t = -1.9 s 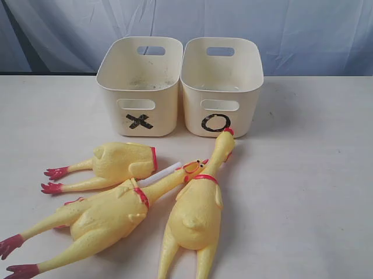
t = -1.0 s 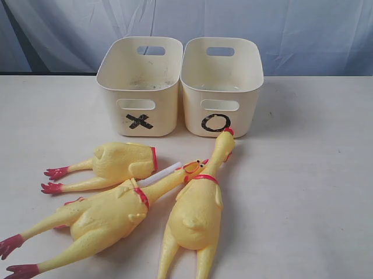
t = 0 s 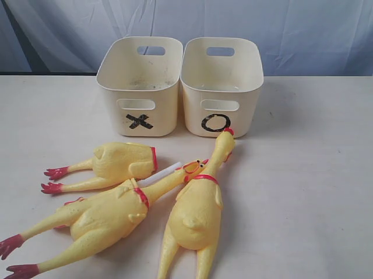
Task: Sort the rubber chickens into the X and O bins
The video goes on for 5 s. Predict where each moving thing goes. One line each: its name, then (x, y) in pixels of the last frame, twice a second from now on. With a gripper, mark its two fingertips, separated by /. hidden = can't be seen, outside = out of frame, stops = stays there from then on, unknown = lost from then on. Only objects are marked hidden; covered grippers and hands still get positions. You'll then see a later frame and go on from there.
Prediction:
robot's left gripper: outside outside outside outside (49, 83)/(49, 83) (64, 82)/(83, 100) (66, 99)/(100, 121) (85, 120)/(122, 147) (95, 139)/(120, 174) (101, 148)/(124, 181) (104, 153)/(119, 174)

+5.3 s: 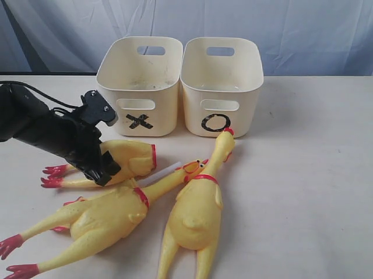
headless rubber chicken: (110, 163) (101, 129) (105, 89) (126, 39) (145, 22) (153, 36) (149, 51) (146, 66) (145, 84) (144, 96) (143, 96)
robot's left gripper: (104, 150)/(118, 170) (93, 120)/(111, 139) (85, 64)/(109, 78) (102, 18)/(129, 23) (134, 15)/(158, 18) (142, 35)/(163, 39) (132, 43)/(152, 46) (135, 63)/(155, 65) (132, 64)/(162, 63) (129, 53)/(160, 55) (117, 9)/(151, 21)

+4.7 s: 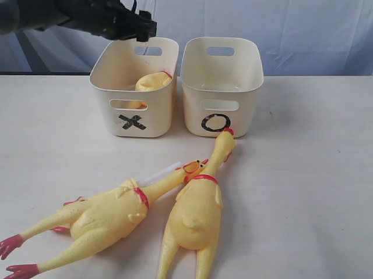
robot's left gripper: (123, 27)/(156, 31) (119, 38)/(146, 48) (98, 47)/(126, 58) (55, 92)/(87, 111) (6, 134)/(39, 165) outside/(7, 223) outside stops
robot's right gripper: outside outside outside outside outside outside outside (297, 111)/(297, 111) (251, 139)/(269, 152) (211, 151)/(228, 164) (208, 154)/(224, 169)

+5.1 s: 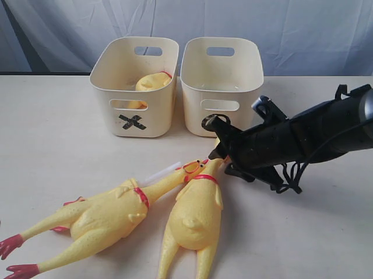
whole rubber chicken: (196, 213) (196, 213) (196, 213) (195, 213) (192, 215) (189, 210) (186, 198) (186, 145) (246, 66) (295, 36) (304, 12)
whole rubber chicken: (105, 220) (105, 220) (106, 221) (105, 221) (103, 219) (109, 226) (112, 228) stops
robot's right gripper: (210, 156)/(226, 171) (205, 154)/(221, 169) (209, 162)/(217, 169) (208, 163)/(215, 170) (203, 162)/(209, 168) (197, 149)/(203, 155) (190, 129)/(196, 136) (194, 81)/(200, 89) outside outside outside

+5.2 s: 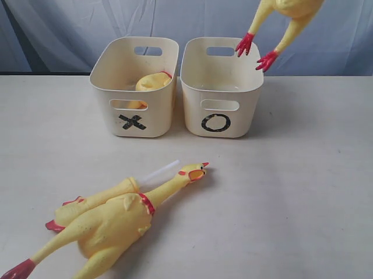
whole rubber chicken: (298, 0) (265, 5) (242, 26) (228, 52) (223, 63) (224, 66) (224, 68) (224, 71) stops
robot's right gripper: outside outside outside outside/(245, 1) (237, 8)/(242, 12) (235, 11)/(240, 15) (235, 12)/(240, 16) (231, 9)/(245, 19) (230, 14)/(244, 24) outside outside

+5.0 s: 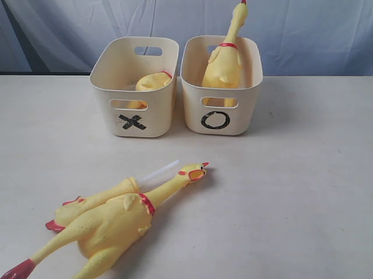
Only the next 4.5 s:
robot's right gripper: outside (198, 73)/(198, 73) (186, 156)/(186, 156) (173, 191)/(173, 191) (170, 198)/(170, 198) (157, 186)/(176, 210) (161, 175)/(182, 202) (151, 175)/(172, 201) (159, 188)/(167, 198) (155, 185)/(162, 193)

